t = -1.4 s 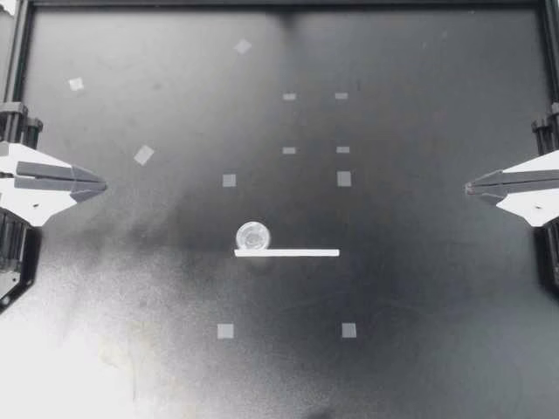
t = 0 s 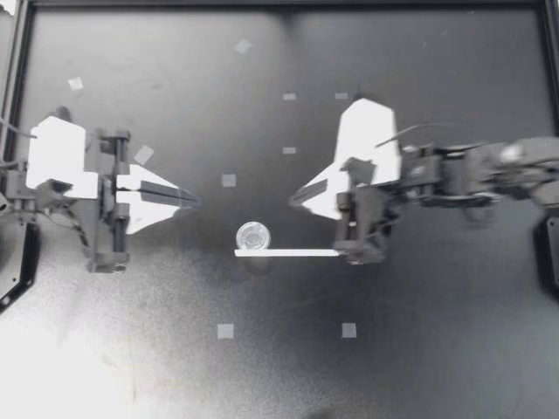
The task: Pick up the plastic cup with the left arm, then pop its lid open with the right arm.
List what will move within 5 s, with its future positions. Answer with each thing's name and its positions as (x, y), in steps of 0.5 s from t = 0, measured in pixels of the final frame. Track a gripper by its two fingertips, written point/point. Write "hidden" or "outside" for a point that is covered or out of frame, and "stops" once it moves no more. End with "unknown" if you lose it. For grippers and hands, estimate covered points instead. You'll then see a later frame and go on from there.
clear plastic cup: (253, 237) (253, 237) (253, 237) (253, 237) (254, 238) (256, 243) (254, 242) (250, 229) (242, 198) (242, 182) (239, 189)
clear round plastic lid: (253, 237) (253, 237) (253, 237) (253, 237) (255, 238) (260, 243) (261, 242) (257, 229) (245, 197) (244, 179) (212, 222)
robot's left gripper: (188, 199)/(188, 200) (203, 200)/(205, 231) (214, 212)/(216, 245) (223, 220)/(224, 258) (233, 222)/(235, 260) (245, 221)/(246, 259) (245, 222)/(247, 260) (248, 232)/(249, 250) (252, 207)/(252, 226) (231, 170)/(233, 192) (234, 178)/(236, 200)
robot's right gripper: (299, 197)/(299, 197) (271, 222)/(271, 222) (263, 232)/(263, 232) (263, 235)/(263, 235) (265, 235)/(265, 235) (272, 237)/(272, 237) (268, 236)/(268, 236) (274, 237)/(274, 237) (321, 203)/(325, 192) (314, 199)/(298, 200) (307, 166)/(267, 161)

